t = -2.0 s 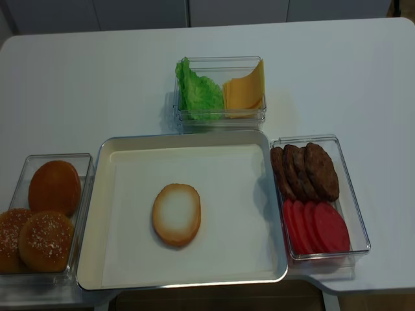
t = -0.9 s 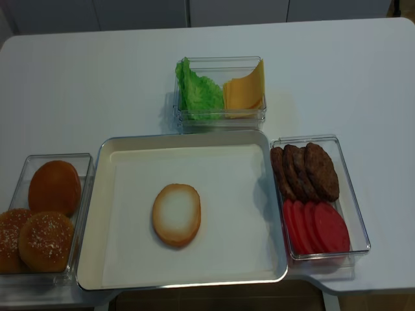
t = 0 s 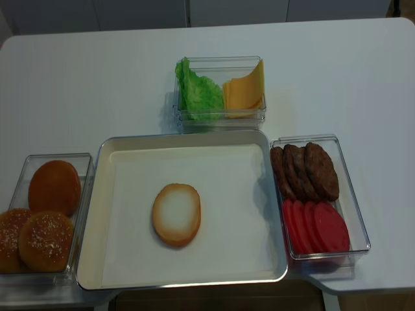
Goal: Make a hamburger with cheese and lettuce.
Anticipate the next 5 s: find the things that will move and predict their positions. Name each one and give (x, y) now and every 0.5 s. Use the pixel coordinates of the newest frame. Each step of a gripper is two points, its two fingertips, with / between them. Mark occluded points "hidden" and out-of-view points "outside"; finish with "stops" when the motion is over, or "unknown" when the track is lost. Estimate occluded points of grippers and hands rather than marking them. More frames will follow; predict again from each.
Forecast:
black robot gripper: outside outside (304, 39)/(335, 62) (221, 31)/(243, 38) (190, 52)/(209, 55) (181, 67)/(197, 70) (183, 76)/(195, 78) (182, 79)/(193, 81) (180, 79)/(190, 81) (180, 78)/(188, 79) (180, 72)/(188, 74)

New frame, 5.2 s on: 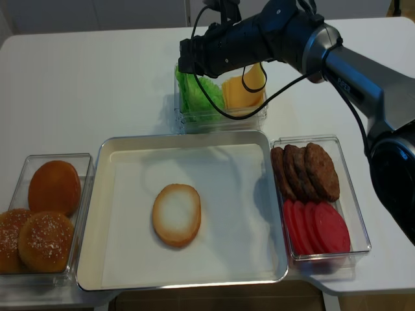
green lettuce leaf: (189, 87) (189, 87) (189, 87) (190, 85) (195, 64) (204, 48) (227, 77) (244, 156) (224, 183) (227, 178) (230, 174)
black robot gripper: (180, 71)/(188, 72) (177, 73)/(191, 76) (182, 78)/(189, 79) (184, 75)/(188, 76) (189, 48)/(194, 49) (198, 22)/(204, 23) (221, 41)/(227, 42) (238, 133)/(244, 134) (217, 166)/(222, 167) (219, 166)/(225, 166) (222, 165)/(227, 164)

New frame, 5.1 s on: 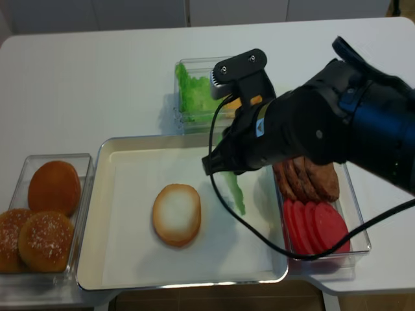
green lettuce leaf: (231, 173) (225, 177) (215, 183) (206, 185) (198, 187) (193, 189) (191, 191) (190, 195) (184, 204) (181, 209) (180, 209)
black robot gripper: (222, 165)/(228, 164) (216, 171)/(222, 170) (204, 178)/(210, 177) (195, 180)/(200, 179) (186, 181)/(191, 180) (178, 182)/(184, 181) (174, 183)/(179, 182) (171, 186)/(177, 186) (165, 185)/(177, 197) (182, 183)/(201, 198) (243, 154)/(265, 167)

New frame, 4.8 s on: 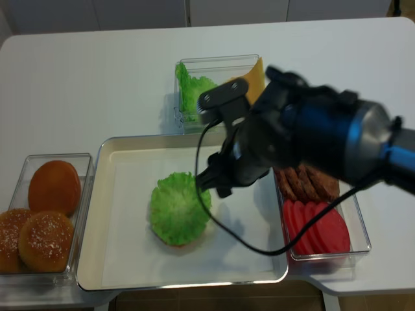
black robot gripper: (202, 181)/(224, 193) (284, 127)/(305, 141) outside outside outside outside outside outside outside outside outside

